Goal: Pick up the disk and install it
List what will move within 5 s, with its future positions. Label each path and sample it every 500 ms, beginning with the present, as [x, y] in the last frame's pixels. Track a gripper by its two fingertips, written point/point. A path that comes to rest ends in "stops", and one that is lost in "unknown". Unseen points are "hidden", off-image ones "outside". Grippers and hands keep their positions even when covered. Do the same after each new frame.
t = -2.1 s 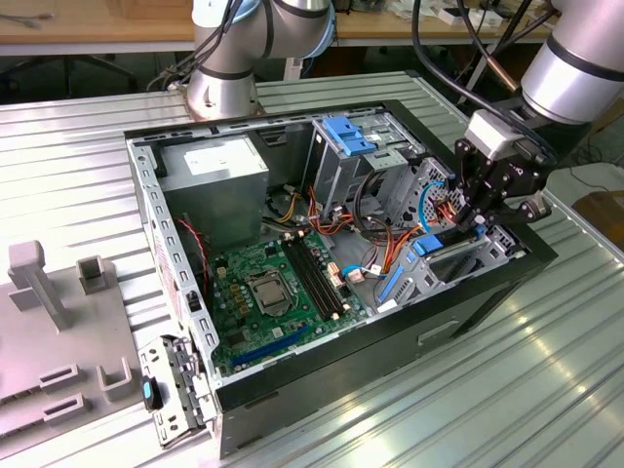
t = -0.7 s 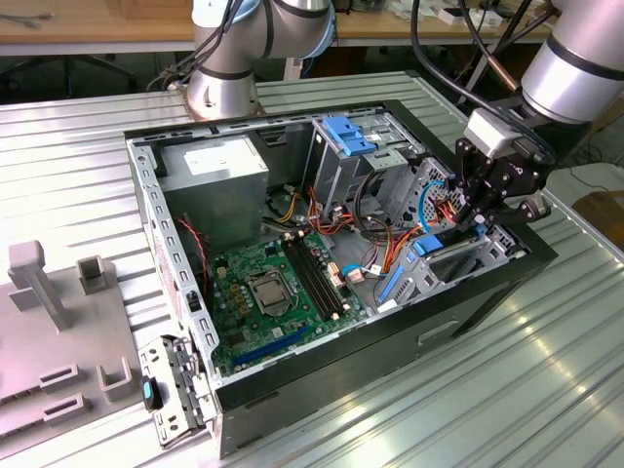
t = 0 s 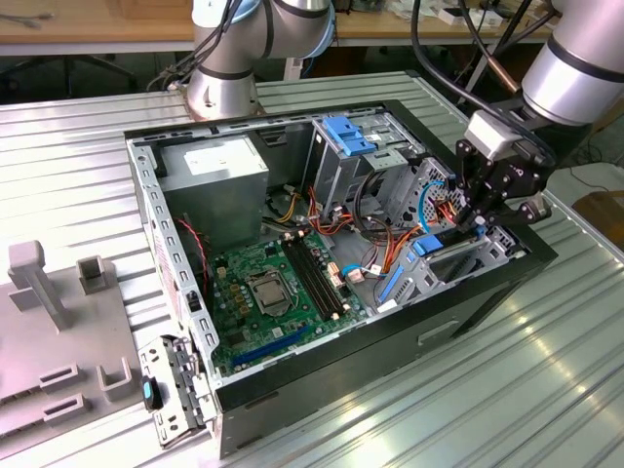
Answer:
gripper: [467, 221]/[471, 225] [466, 223]/[470, 226] [466, 224]/[469, 227] [465, 224]/[469, 228] [465, 223]/[469, 228] [468, 216]/[475, 224] [471, 220]/[471, 220] [471, 220]/[471, 220] [471, 220]/[471, 220] [475, 214]/[476, 215] [479, 209]/[480, 209]

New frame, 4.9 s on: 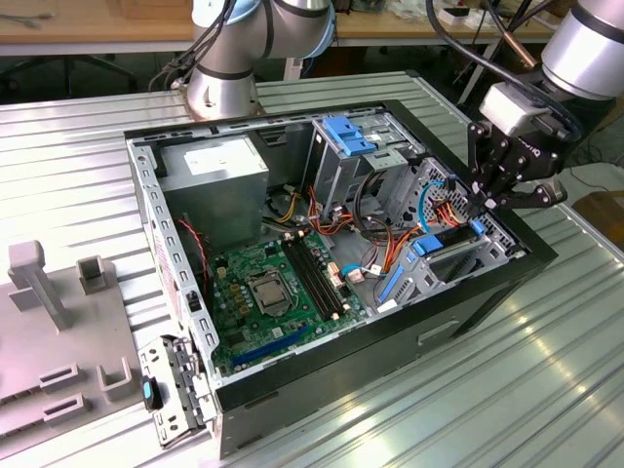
gripper: [479, 209]/[479, 209] [478, 209]/[478, 210] [480, 206]/[480, 206] [482, 197]/[482, 198] [478, 189]/[479, 189] [473, 183]/[473, 183] [463, 173]/[464, 174] [462, 171]/[462, 171] [454, 165]/[468, 178] [447, 165]/[466, 180] [445, 170]/[463, 184]

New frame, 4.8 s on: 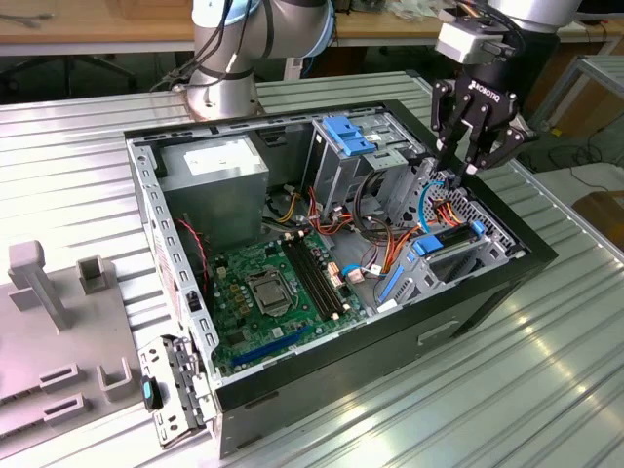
black plug of blue SATA cable: [449, 183] [452, 186] [454, 188] [456, 190] [457, 192] [456, 195] [456, 200] [456, 206] [456, 209] [456, 211] [456, 214]
gripper: [445, 168]/[464, 182] [445, 171]/[463, 185] [450, 177]/[459, 185] [453, 180]/[463, 187] [459, 184]/[470, 191] [461, 187]/[471, 193] [461, 196]/[466, 198] [467, 204]/[471, 206] [464, 204]/[468, 206] [463, 203]/[467, 206] [466, 211]/[470, 214]

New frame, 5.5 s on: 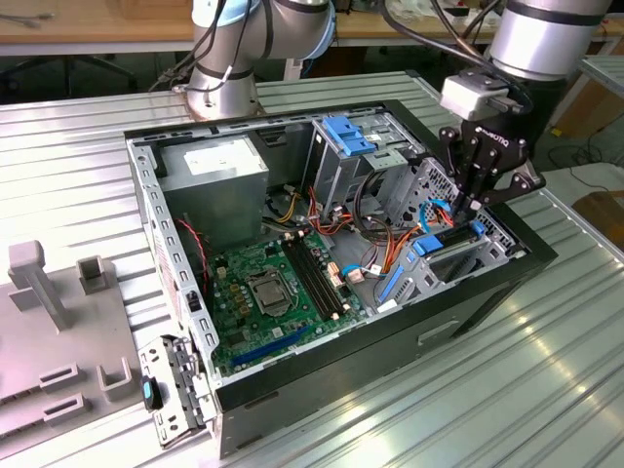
black plug of blue SATA cable: [455, 217] [452, 219] [449, 220] [449, 224] [449, 225] stops
gripper: [465, 213]/[469, 216] [463, 215]/[467, 218] [457, 215]/[461, 218] [459, 219]/[463, 222] stops

